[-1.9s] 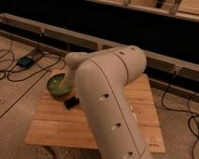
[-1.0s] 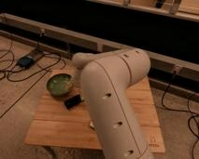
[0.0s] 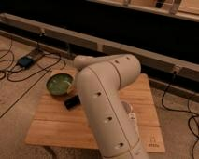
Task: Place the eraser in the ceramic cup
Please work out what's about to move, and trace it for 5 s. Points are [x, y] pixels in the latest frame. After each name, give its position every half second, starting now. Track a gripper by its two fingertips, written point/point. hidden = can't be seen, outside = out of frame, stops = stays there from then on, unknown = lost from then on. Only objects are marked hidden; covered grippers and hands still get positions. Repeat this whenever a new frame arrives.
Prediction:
black eraser: [74, 102] [74, 102] [71, 102] [70, 102] [69, 100] [67, 94] [66, 90] [69, 85] [75, 79] [83, 79] [92, 82]
robot's right gripper: [70, 95]/[85, 103] [69, 96]/[83, 104] [72, 99]/[80, 103] [76, 100]/[77, 101] [75, 99]/[76, 100] [72, 93]/[73, 93] [71, 89]/[73, 90] [76, 84]/[77, 85] [81, 78]/[82, 78] [89, 77]/[90, 78] [98, 82]/[99, 83]

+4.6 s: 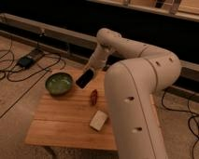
black eraser: [85, 79] [93, 83] [102, 87] [110, 90] [113, 90] [114, 90] [115, 91] [118, 93] [121, 95] [122, 99] [119, 101]
robot's right gripper: [91, 78]/[92, 79] [100, 84]/[101, 84] [109, 88]/[110, 88] [115, 88]/[116, 89] [117, 89]/[118, 89] [119, 88]/[120, 88] [120, 88]/[121, 89] [124, 90]/[125, 91] [127, 92]/[129, 93] [129, 94]/[130, 95] [126, 95]/[127, 96]

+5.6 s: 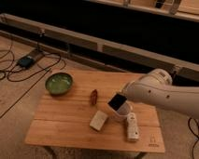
black eraser: [118, 101] [116, 97] [104, 92] [96, 88] [107, 89] [116, 91] [117, 93] [120, 95] [124, 96] [126, 98] [125, 101]
robot's right gripper: [125, 96]/[126, 96] [125, 91]/[126, 92] [107, 87]/[109, 88] [101, 84]/[102, 85] [114, 86]/[115, 87] [121, 87]/[122, 88] [122, 89]/[123, 90] [125, 91]/[126, 92] [129, 92]/[130, 93] [131, 94]/[132, 95] [130, 97]/[131, 98]

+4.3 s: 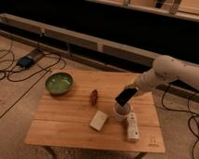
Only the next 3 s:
black eraser: [126, 97] [125, 100] [124, 103] [122, 103] [119, 100] [119, 99] [122, 100]
robot's right gripper: [131, 93]/[132, 94] [131, 96]/[132, 97] [129, 98]/[130, 99] [127, 98]/[128, 99] [123, 94]/[125, 95] [125, 93]/[126, 94] [128, 94]/[129, 94]

